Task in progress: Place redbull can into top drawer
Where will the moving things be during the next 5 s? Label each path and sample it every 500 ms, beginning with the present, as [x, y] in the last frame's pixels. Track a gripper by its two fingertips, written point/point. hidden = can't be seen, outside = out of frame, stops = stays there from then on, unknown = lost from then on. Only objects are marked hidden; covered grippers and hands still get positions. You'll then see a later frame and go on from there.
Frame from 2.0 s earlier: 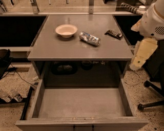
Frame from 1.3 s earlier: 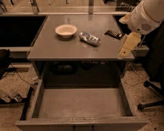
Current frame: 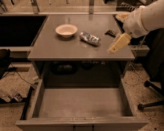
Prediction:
robot gripper: [109, 53]/[116, 17] [104, 50]/[112, 19] [99, 48]/[109, 21] [95, 48]/[105, 24] [92, 48]/[103, 27] [90, 47]/[101, 30] [89, 46]/[98, 33] [90, 44]/[95, 35] [91, 43]/[95, 36] [91, 43]/[95, 36] [92, 42]/[96, 35]

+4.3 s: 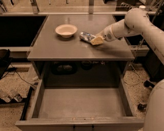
silver and blue Red Bull can: [90, 38] [90, 38] [91, 37] [98, 40] [105, 51] [110, 64] [109, 77] [104, 82] [93, 89] [86, 91] [84, 91]
robot gripper: [91, 42]/[95, 36] [92, 42]/[95, 35] [93, 42]/[97, 34] [100, 46]/[104, 37] [108, 57]/[111, 47] [112, 71]/[115, 59] [111, 83]/[114, 73] [106, 87]/[109, 77] [95, 93]/[98, 84] [89, 95]/[92, 86] [87, 97]/[90, 87]

